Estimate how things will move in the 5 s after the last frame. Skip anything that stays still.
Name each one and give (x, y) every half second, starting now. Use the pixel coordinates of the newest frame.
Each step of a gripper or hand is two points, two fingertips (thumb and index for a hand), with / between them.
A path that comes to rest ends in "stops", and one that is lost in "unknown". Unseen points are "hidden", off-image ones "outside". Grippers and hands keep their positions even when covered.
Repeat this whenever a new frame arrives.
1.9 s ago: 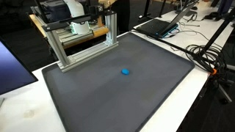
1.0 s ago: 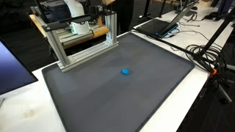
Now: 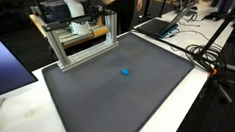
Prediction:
wooden roller with handle: (101, 29) (101, 29) (101, 29) (101, 29) (101, 29) (101, 29) (101, 29) (101, 29) (103, 30) (109, 32) (115, 39)
human hand on the right: (138, 8)/(137, 11) (140, 6)/(140, 8) (140, 5)/(140, 8) (141, 4)/(141, 7) (141, 4)/(141, 7) (141, 4)/(141, 7) (141, 4)/(140, 7) (140, 5)/(140, 8) (142, 5)/(142, 8) stops
gripper: outside outside outside (91, 6)/(103, 5) (93, 8)/(103, 7) (94, 11)/(102, 10) (95, 12)/(102, 11) (95, 12)/(101, 11) (98, 12)/(104, 12) (105, 11)/(112, 10) (115, 10)/(122, 9)

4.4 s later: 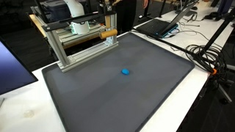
wooden roller with handle: (108, 30) (114, 37) (119, 44) (123, 49) (125, 53) (127, 61) (126, 65) (126, 65) stops
gripper: (104, 12)/(110, 11) (113, 9)/(120, 8) (120, 21)/(127, 20) (122, 29)/(128, 28) (123, 34)/(130, 33) (124, 45)/(131, 43) (124, 50)/(130, 48) (124, 51)/(131, 49) (124, 51)/(131, 49) stops

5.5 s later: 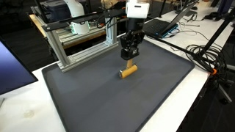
blue play dough: hidden hidden hidden hidden (126, 73) (126, 73) (126, 72) (125, 71) (117, 65) (111, 62) (114, 63)
wooden roller with handle: (129, 69) (129, 69) (128, 69) (128, 69) (127, 69) (126, 68) (125, 67) (123, 66) (117, 64) (113, 62) (114, 61)
gripper: (127, 55)/(134, 52) (128, 56)/(134, 53) (127, 56)/(132, 53) (126, 56)/(131, 53) (125, 56)/(131, 53) (124, 55)/(130, 52) (124, 55)/(129, 52) (122, 54)/(127, 51) (117, 53)/(122, 50) (114, 52)/(119, 49) (114, 52)/(119, 48)

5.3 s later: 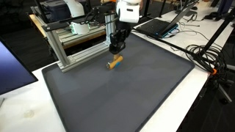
blue play dough: (117, 65) (123, 62) (128, 60) (130, 62) (129, 67) (129, 70) (128, 69) (124, 66) (124, 65) (129, 68) (131, 70)
wooden roller with handle: (115, 60) (121, 58) (127, 55) (129, 57) (128, 62) (128, 65) (127, 65) (122, 63) (122, 63) (127, 64) (131, 66)
gripper: (115, 49)/(120, 46) (119, 40)/(125, 37) (125, 37)/(130, 34) (127, 39)/(133, 36) (128, 46)/(133, 43) (128, 53)/(133, 50) (127, 52)/(132, 49) (123, 51)/(128, 48) (124, 52)/(129, 49) (128, 52)/(133, 49) (132, 53)/(136, 50)

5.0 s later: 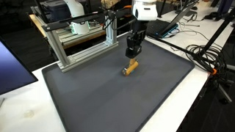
blue play dough: (131, 70) (133, 69) (132, 68) (130, 66) (124, 62) (123, 62) (130, 65) (130, 66) stops
wooden roller with handle: (131, 66) (135, 68) (133, 67) (129, 64) (122, 61) (122, 61) (128, 63) (134, 65) (139, 67) (142, 63) (140, 52)
gripper: (132, 53)/(136, 50) (135, 55)/(140, 51) (135, 56)/(140, 52) (132, 53)/(136, 49) (123, 50)/(128, 46) (124, 50)/(129, 47) (130, 51)/(135, 47) (139, 55)/(143, 52) (140, 56)/(144, 52) (142, 50)/(146, 47) (139, 34)/(140, 30)

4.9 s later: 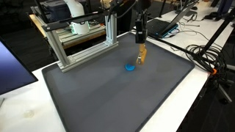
wooden roller with handle: (142, 54) (137, 45) (130, 46) (129, 48) (131, 50) (133, 54) (132, 59) (131, 61) (131, 62) (132, 62) (132, 61)
gripper: (141, 38)/(143, 34) (138, 27)/(137, 23) (134, 29)/(131, 26) (133, 30)/(129, 27) (136, 31)/(131, 29) (139, 38)/(133, 36) (138, 44)/(132, 42) (137, 48)/(131, 45) (137, 48)/(131, 45) (138, 48)/(132, 45) (139, 47)/(133, 45)

